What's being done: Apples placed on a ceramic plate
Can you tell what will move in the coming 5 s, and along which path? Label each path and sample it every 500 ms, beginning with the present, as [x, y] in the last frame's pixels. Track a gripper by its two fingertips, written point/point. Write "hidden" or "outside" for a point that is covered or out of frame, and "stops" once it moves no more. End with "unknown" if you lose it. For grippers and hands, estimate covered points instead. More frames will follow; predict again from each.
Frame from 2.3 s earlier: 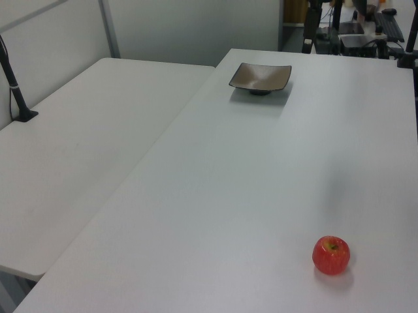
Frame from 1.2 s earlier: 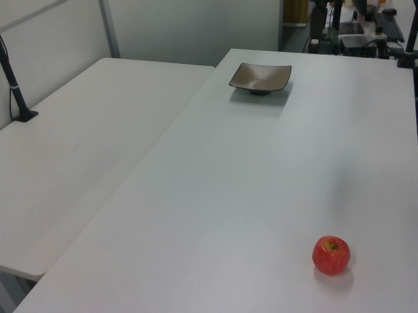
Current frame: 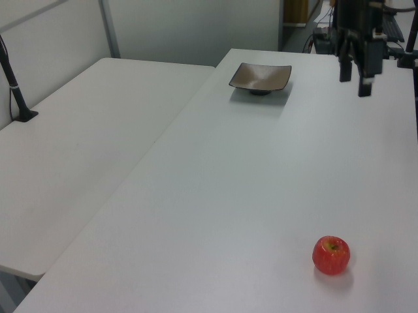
red apple: [331, 256] [331, 256] [331, 256] [331, 256] [331, 256] [331, 256] [331, 256] [331, 256] [328, 247] [314, 203] [295, 120]
gripper: [345, 83]/[363, 97] [362, 133]/[387, 151] [356, 180]/[380, 203] [339, 206]/[361, 233] [333, 223]/[354, 252] [333, 234]/[355, 264] [323, 233]/[345, 264] [321, 242]/[342, 273] [324, 248]/[341, 273] [312, 201]/[322, 224] [296, 113]/[296, 129]

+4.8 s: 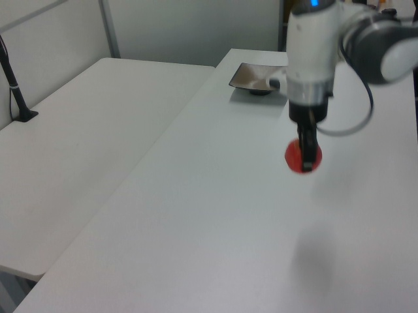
red apple: [303, 156] [289, 86] [284, 60] [266, 50] [260, 60] [261, 70] [262, 75] [265, 78] stops
gripper: [304, 152]/[306, 172] [290, 85]/[289, 97] [287, 60]/[286, 69] [267, 48]/[263, 58] [262, 59]/[256, 69] [266, 68]/[259, 78] [264, 70]/[257, 81] [265, 68]/[256, 81] [264, 49]/[254, 63] [290, 21]/[281, 32] [332, 8]/[323, 17]

